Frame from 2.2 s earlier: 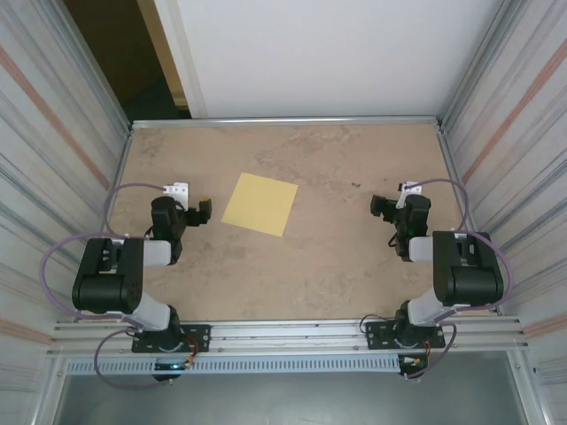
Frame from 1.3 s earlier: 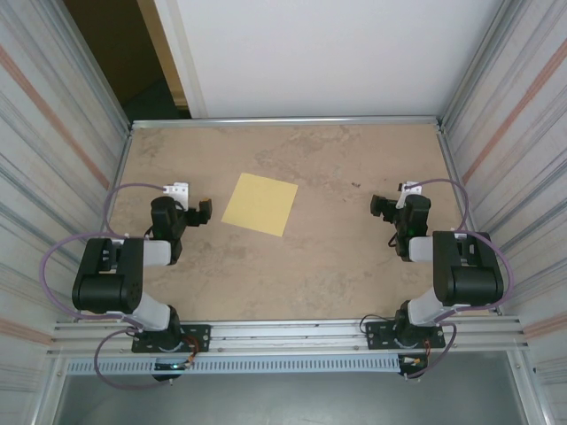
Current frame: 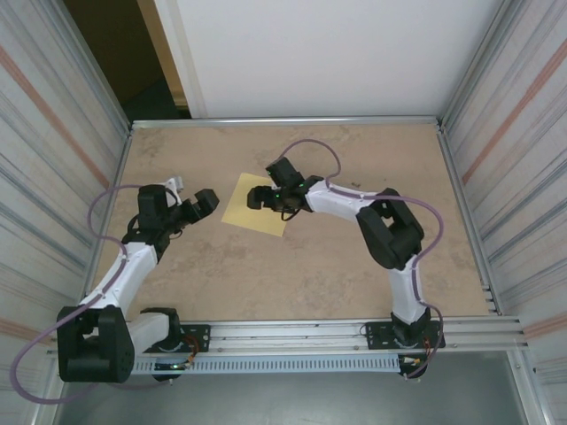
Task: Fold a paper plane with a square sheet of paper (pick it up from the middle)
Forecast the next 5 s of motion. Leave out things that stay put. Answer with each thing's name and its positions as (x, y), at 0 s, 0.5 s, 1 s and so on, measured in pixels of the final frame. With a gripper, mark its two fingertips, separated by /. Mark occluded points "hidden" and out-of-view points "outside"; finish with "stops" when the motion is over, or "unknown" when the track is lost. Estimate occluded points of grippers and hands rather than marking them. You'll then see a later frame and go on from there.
yellow square sheet of paper: (260, 204) (266, 212) (282, 233) (291, 244) (291, 244) (290, 243) (286, 237) (278, 236) (277, 236) (276, 227) (281, 198)
robot's left gripper: (195, 208)/(216, 197) (201, 213)/(221, 202) (221, 216)/(240, 207) (260, 239)/(280, 232) (273, 240)/(294, 235) (271, 242)/(293, 236) (270, 241)/(289, 229) (267, 241)/(283, 231) (268, 244)/(279, 237) (270, 234)/(275, 231) (276, 194)/(278, 191)
robot's right gripper: (253, 202)/(275, 204) (247, 204)/(269, 207) (280, 247)/(301, 244) (311, 232)/(326, 238) (313, 239)/(325, 244) (311, 240)/(322, 245) (299, 235)/(309, 239) (286, 234)/(296, 237) (285, 234)/(294, 238) (302, 222)/(314, 230) (304, 189)/(313, 200)

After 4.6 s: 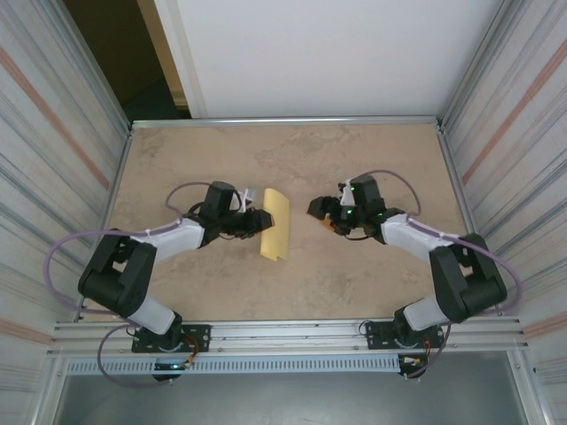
yellow square sheet of paper: (276, 225) (283, 191) (286, 186) (287, 187) (305, 186) (311, 199) (296, 222) (289, 230) stops
robot's left gripper: (270, 227)/(275, 224) (277, 191)/(279, 188) (279, 190)/(280, 186) (276, 192)/(278, 189) (261, 202)/(270, 190) (238, 213)/(250, 196) (246, 227)/(259, 212) (265, 236)/(280, 228) (270, 233)/(283, 227) stops
robot's right gripper: (307, 211)/(320, 221) (301, 185)/(309, 197) (292, 181)/(298, 190) (301, 186)/(303, 188) (308, 189)/(308, 189) (316, 176)/(316, 176) (284, 216)/(284, 216) (292, 226)/(292, 226) (292, 223)/(292, 223) (292, 223)/(292, 223) (303, 222)/(309, 227)

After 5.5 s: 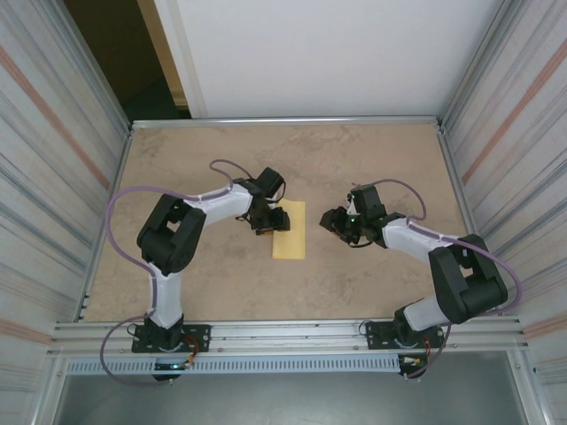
robot's left gripper: (272, 237)/(285, 235) (271, 238)/(286, 237) (271, 238)/(287, 237) (271, 239)/(287, 237) (271, 239)/(287, 237) (271, 239)/(287, 237) (271, 239)/(287, 237) (271, 238)/(288, 236) (275, 219)/(288, 216) (294, 231)/(297, 230) (296, 232)/(296, 231)
robot's right gripper: (322, 223)/(330, 229) (321, 226)/(329, 233) (320, 226)/(328, 232) (319, 226)/(327, 232) (312, 228)/(320, 233) (302, 227)/(304, 228) (298, 228)/(298, 228) stops

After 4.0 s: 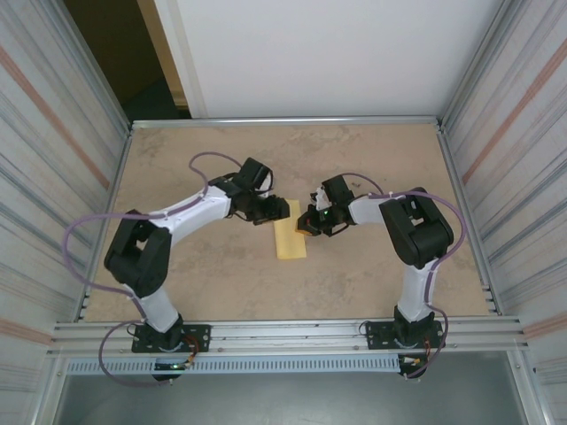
robot's left gripper: (275, 220)/(287, 217) (294, 231)/(297, 230) (296, 232)/(296, 231) (295, 231)/(296, 231) (290, 232)/(290, 232) (293, 228)/(293, 228) (285, 233)/(285, 233) (264, 239)/(264, 239) (283, 224)/(283, 224) (274, 228)/(274, 228) (268, 217)/(268, 216)

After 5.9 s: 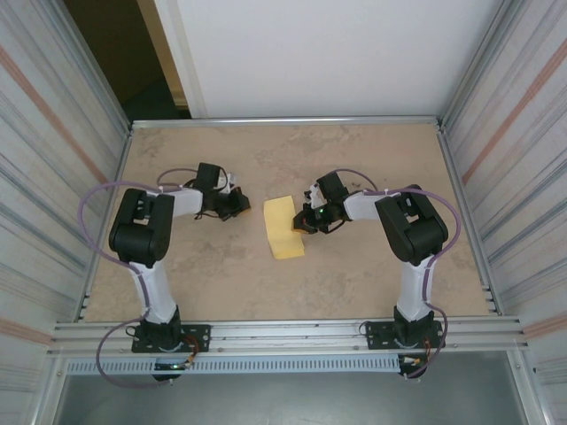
yellow square sheet of paper: (283, 228) (283, 228) (283, 228) (283, 229) (283, 229) (283, 229) (283, 229) (279, 232) (268, 242) (273, 241) (276, 239)
robot's left gripper: (251, 207)/(252, 207) (278, 213)/(279, 213) (255, 200)/(256, 199) (272, 197)/(273, 197) (268, 207)/(269, 206) (259, 197)/(259, 196) (279, 232)/(280, 232) (282, 241)/(282, 241) (265, 255)/(266, 255) (270, 252)/(271, 252) (275, 250)/(275, 250)
robot's right gripper: (294, 231)/(294, 231) (295, 231)/(295, 231) (295, 231)/(295, 231) (295, 231)/(295, 231) (295, 231)/(295, 231) (295, 231)/(295, 231) (295, 231)/(295, 231) (295, 231)/(295, 231) (295, 231)/(295, 231) (306, 234)/(306, 234) (290, 234)/(290, 234)

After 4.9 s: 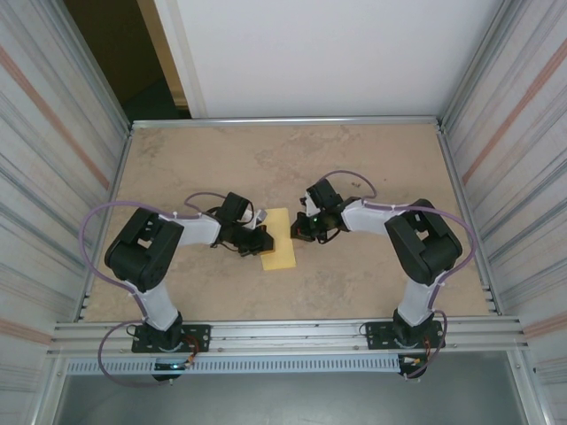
robot's left gripper: (275, 250)/(275, 249) (274, 251)/(275, 251) (274, 250)/(275, 249) (273, 259)/(273, 258) (267, 268)/(267, 267) (265, 261)/(266, 260) (269, 257)/(269, 257) (257, 272)/(258, 272) (267, 242)/(270, 241) stops
robot's right gripper: (292, 236)/(292, 236) (286, 236)/(286, 236) (286, 237)/(286, 237) (287, 237)/(287, 237) (287, 237)/(287, 237) (287, 237)/(287, 237) (288, 235)/(288, 235) (288, 235)/(288, 235) (295, 211)/(302, 215) (301, 229)/(311, 234) (295, 242)/(304, 247)

